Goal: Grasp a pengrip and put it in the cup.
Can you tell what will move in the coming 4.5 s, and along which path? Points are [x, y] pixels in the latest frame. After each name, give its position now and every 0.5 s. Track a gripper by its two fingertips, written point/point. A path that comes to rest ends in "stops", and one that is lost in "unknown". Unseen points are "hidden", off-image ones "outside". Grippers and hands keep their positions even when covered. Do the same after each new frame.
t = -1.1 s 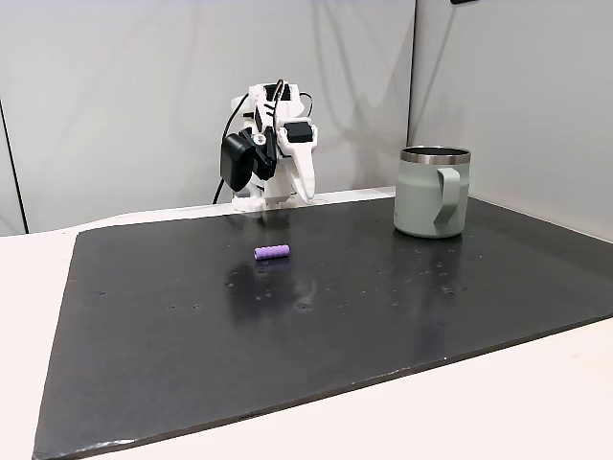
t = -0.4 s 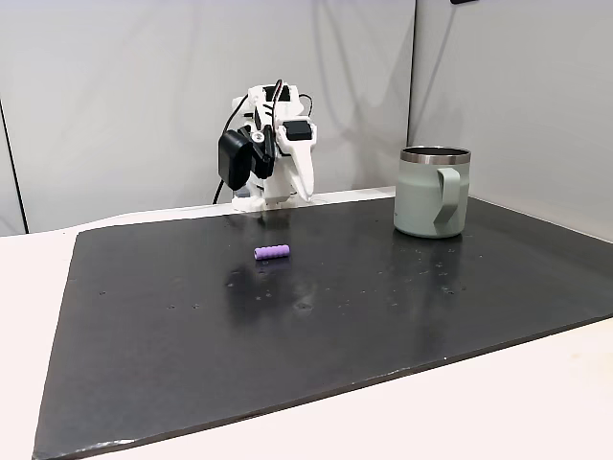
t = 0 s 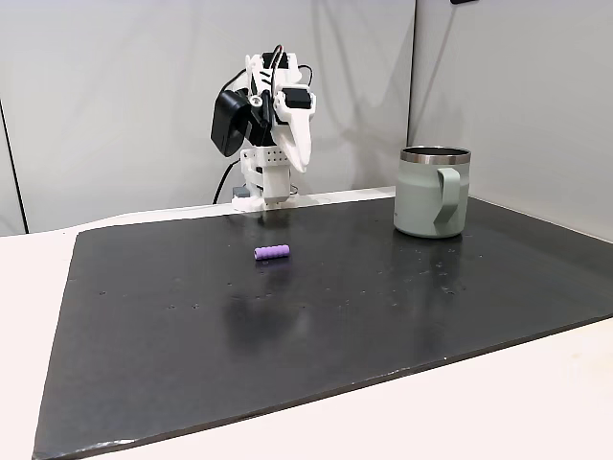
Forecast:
purple pen grip: [272, 252] [272, 252] [272, 252] [272, 252] [272, 252] [272, 252] [276, 240] [296, 206] [352, 155] [385, 124]
white robot gripper: [306, 167]/[303, 172] [286, 142]/[284, 146] [262, 177]/[262, 174] [265, 216]/[264, 208] [269, 241]/[267, 231] [272, 257]/[270, 248] [276, 247]/[274, 239] [297, 213]/[293, 207] [356, 158]/[348, 156] [391, 126]/[381, 126]

